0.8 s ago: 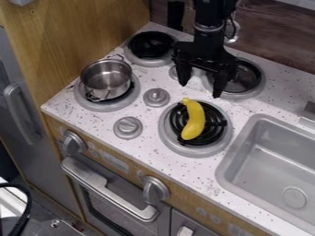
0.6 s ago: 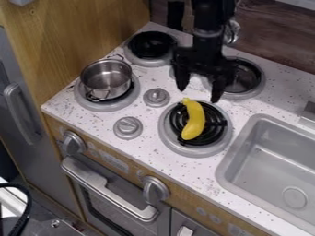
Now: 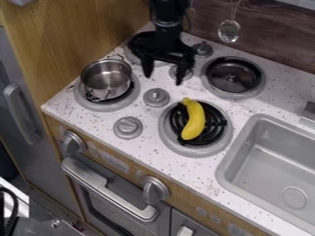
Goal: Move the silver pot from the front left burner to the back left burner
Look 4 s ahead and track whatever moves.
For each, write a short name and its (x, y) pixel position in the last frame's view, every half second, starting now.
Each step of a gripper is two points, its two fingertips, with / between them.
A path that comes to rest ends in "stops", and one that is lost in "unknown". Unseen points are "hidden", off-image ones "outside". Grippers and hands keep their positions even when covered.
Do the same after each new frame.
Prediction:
silver pot: (106, 79) (106, 79) (106, 80) (121, 65) (149, 40) (146, 43) (147, 41) (148, 45) (148, 46)
black robot gripper: (148, 77)/(178, 85) (123, 79)/(152, 86) (121, 84)/(140, 90) (136, 75)/(143, 78) (161, 53)/(165, 56) (158, 55)/(163, 58) (158, 54)/(163, 56) (152, 53)/(167, 62) (144, 43)/(170, 54)

